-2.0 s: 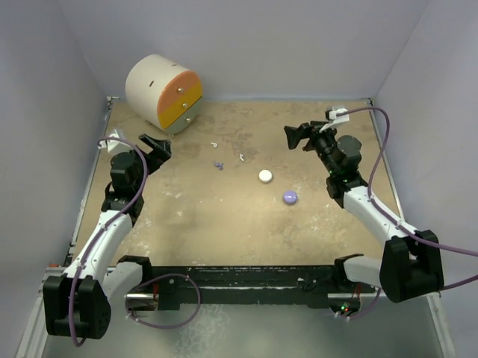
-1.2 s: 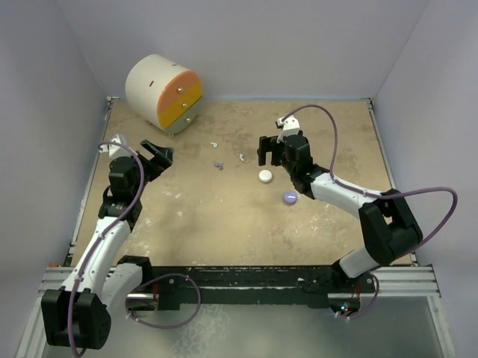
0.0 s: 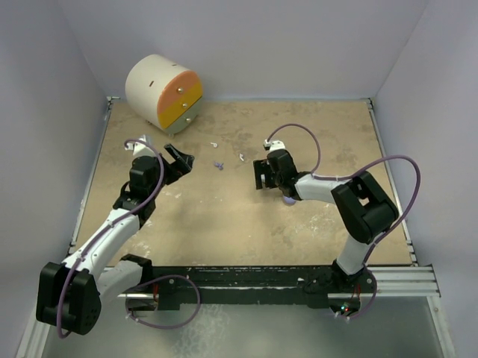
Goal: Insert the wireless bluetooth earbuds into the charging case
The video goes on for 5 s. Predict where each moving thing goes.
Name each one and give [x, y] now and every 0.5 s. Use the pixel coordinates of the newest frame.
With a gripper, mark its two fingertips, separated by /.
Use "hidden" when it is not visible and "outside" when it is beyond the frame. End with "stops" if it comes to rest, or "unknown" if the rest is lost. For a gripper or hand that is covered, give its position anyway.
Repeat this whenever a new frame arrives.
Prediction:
white round charging case: [265, 176] hidden hidden [235, 162] [227, 167] [221, 171] [220, 171] [220, 171] [219, 170] stops
robot's left gripper: [173, 167]/[192, 157] [174, 167]/[192, 157] [179, 164]/[197, 154] [191, 171]/[204, 162] [205, 169]/[213, 163] [209, 167]/[214, 162] [209, 168]/[215, 163] [213, 169]/[217, 166] [215, 167]/[217, 166] [215, 167]/[217, 165] [210, 164]/[212, 162]
robot's right gripper: [257, 180]/[277, 176] [260, 177]/[274, 174] [258, 178]/[267, 175] [239, 165]/[247, 158] [223, 172]/[229, 163] [218, 177]/[225, 168] [216, 176]/[223, 168] [215, 177]/[222, 169] [215, 176]/[221, 168] [211, 180]/[224, 163] [226, 167]/[245, 150]

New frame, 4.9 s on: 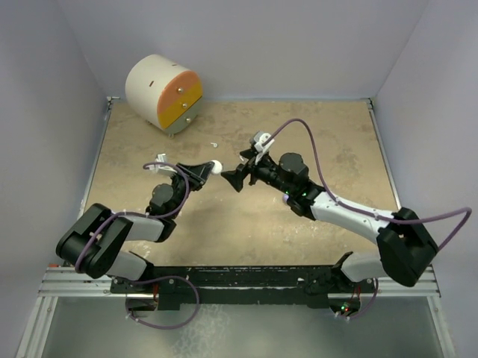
robot's right gripper: [222, 172]/[239, 153] [227, 163]/[249, 152] [224, 163]/[245, 152] [222, 164]/[242, 153] [222, 165]/[242, 155] [223, 172]/[242, 162] [228, 162]/[250, 153] [229, 164]/[250, 155] [227, 167]/[248, 159] [223, 163]/[244, 154] [222, 162]/[244, 153]

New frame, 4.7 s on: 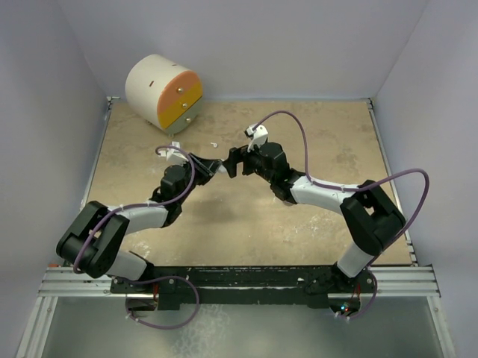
robot's right gripper: [223, 163]/[244, 153] [222, 161]/[243, 152] [222, 161]/[243, 152] [224, 172]/[245, 163] [226, 174]/[246, 165] [228, 174]/[248, 165] [224, 169]/[245, 159] stops

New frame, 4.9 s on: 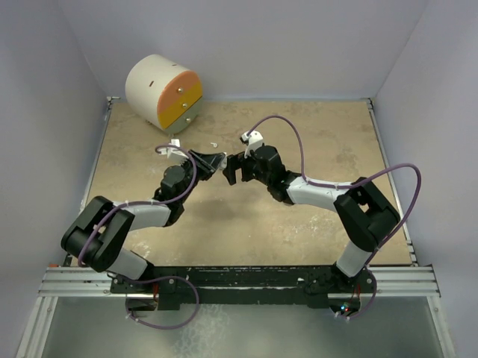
white round charging case: [221, 161] [222, 160] [219, 157] [200, 148] [195, 151] [197, 156] [198, 158] stops
robot's left gripper: [223, 157]/[225, 155] [225, 157]/[226, 155] [223, 155]/[224, 153] [194, 143]/[193, 141] [190, 147]/[188, 144] [190, 152]/[190, 149] [194, 154]/[193, 151] stops
robot's right gripper: [223, 171]/[244, 161] [219, 168]/[240, 159] [220, 168]/[240, 157] [224, 164]/[244, 152] [230, 148]/[249, 143] [234, 148]/[249, 145] [236, 149]/[247, 147] [237, 155]/[248, 153] stops

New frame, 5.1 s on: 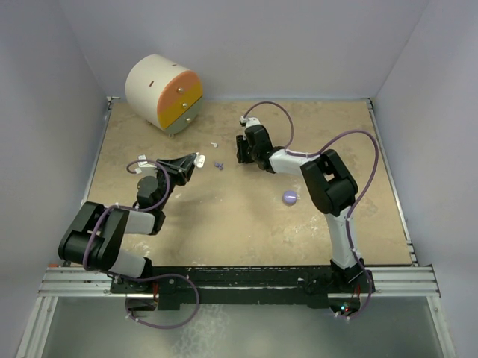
white round charging case: [199, 160] [199, 160] [199, 160] [200, 160] [204, 159] [208, 157] [212, 156] [216, 157] [214, 151] [210, 144] [208, 139]
robot's left gripper: [196, 157]/[195, 154] [196, 157]/[195, 154] [196, 157]/[195, 154] [196, 157]/[195, 154] [197, 158]/[196, 155] [202, 156]/[201, 153] [211, 152]/[210, 150] [213, 153]/[212, 150] [213, 151]/[211, 148] [206, 137]/[205, 134] [205, 135]/[203, 132]
robot's right gripper: [238, 156]/[245, 154] [236, 156]/[243, 154] [239, 155]/[243, 154] [239, 154]/[242, 154] [239, 154]/[242, 153] [235, 141]/[237, 139] [237, 155]/[239, 154] [236, 170]/[237, 168] [230, 149]/[231, 147] [225, 132]/[227, 131] [225, 127]/[227, 125]

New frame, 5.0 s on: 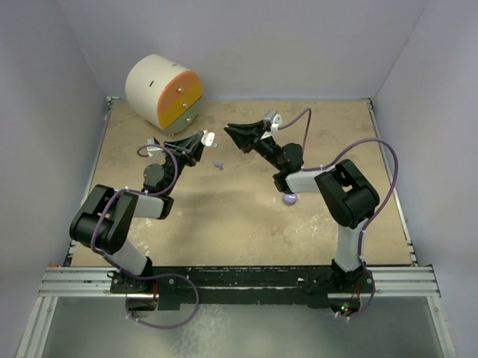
white round charging case: [208, 139] [208, 139] [209, 139] [211, 135] [213, 132] stops
white earbud: [227, 126] [226, 127] [226, 128] [221, 123] [219, 122] [218, 122] stops
robot's left gripper: [205, 135]/[203, 132] [205, 135]/[203, 133] [206, 135]/[204, 133] [209, 131]/[207, 129] [210, 129]/[208, 126] stops
robot's right gripper: [225, 127]/[227, 125] [225, 127]/[226, 125] [224, 128]/[226, 126] [221, 121]/[222, 119] [218, 121]/[220, 119] [217, 121]/[218, 119] [217, 121]/[218, 119] [216, 123]/[217, 121] stops

